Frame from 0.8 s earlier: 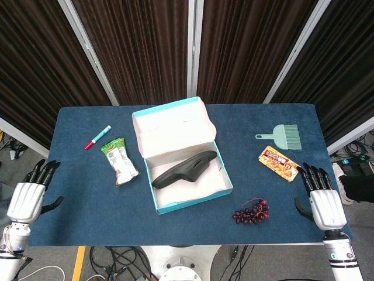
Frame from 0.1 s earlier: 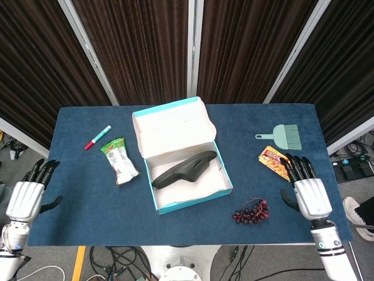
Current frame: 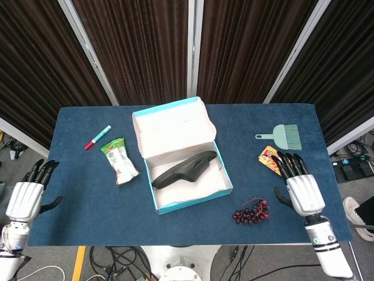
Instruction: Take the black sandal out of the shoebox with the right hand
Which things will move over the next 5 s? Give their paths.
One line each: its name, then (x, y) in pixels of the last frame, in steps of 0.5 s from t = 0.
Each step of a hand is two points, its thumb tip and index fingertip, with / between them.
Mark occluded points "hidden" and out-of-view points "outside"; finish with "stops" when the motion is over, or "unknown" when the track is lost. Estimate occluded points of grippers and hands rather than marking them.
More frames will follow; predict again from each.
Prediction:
black sandal: (185, 169) (185, 169) (185, 169) (185, 169) (185, 169) (185, 169) (187, 172) (188, 170) (185, 170) (185, 160) (237, 154)
open turquoise shoebox: (181, 155) (181, 155) (181, 155) (181, 155) (181, 155) (181, 155) (185, 156) (189, 157) stops
left hand: (61, 197)/(58, 162) (59, 198)/(55, 163) (56, 198)/(51, 164) (53, 197)/(47, 162) (49, 197)/(43, 162) (47, 198)/(40, 163) (48, 199)/(41, 164) (50, 199)/(44, 163) (50, 198)/(45, 163) (52, 197)/(46, 162) (56, 198)/(52, 163)
right hand: (275, 187)/(272, 156) (235, 179)/(221, 150) (201, 183)/(182, 159) (185, 187)/(165, 166) (177, 185)/(158, 166) (175, 184)/(160, 170) (177, 184)/(163, 170) (178, 180)/(163, 163) (176, 179)/(161, 162) (176, 167)/(163, 150) (227, 161)/(219, 140)

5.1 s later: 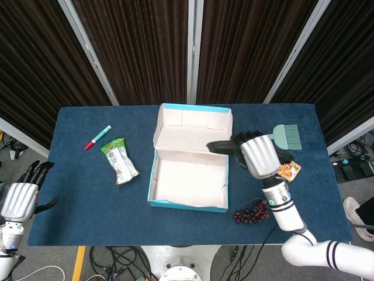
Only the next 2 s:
black sandal: (250, 153) (285, 176) (282, 181) (270, 174) (264, 169)
right hand: (240, 160)/(233, 138) (275, 181)/(268, 156) (273, 185)/(266, 161) (266, 176)/(258, 152) (271, 166)/(261, 135)

